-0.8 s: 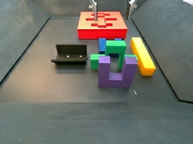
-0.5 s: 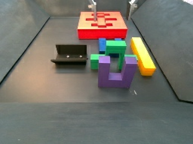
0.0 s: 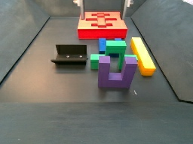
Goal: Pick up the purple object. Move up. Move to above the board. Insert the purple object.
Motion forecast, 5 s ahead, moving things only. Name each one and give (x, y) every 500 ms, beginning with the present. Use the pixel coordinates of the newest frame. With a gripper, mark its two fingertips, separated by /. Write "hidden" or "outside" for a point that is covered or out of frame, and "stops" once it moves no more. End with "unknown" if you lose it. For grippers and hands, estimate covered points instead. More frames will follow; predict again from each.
purple U-shaped block: (117, 72) (117, 72) (117, 72) (117, 72) (117, 72) (114, 72) (112, 72) (111, 72) (112, 70) hidden hidden
gripper: (83, 17)/(119, 18) (69, 22)/(108, 24) (70, 34)/(105, 36) (78, 51)/(110, 52) (83, 59)/(113, 60) (90, 66)/(107, 66) (91, 65)/(104, 66) (91, 66)/(104, 66) (92, 65)/(105, 65) (92, 51)/(106, 52) outside

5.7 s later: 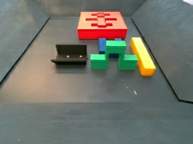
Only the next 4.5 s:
purple U-shaped block: hidden hidden hidden hidden hidden (100, 1) (98, 3) (99, 5) (100, 7) (101, 9)
gripper: outside outside outside outside outside outside outside outside outside (91, 2)/(98, 2)

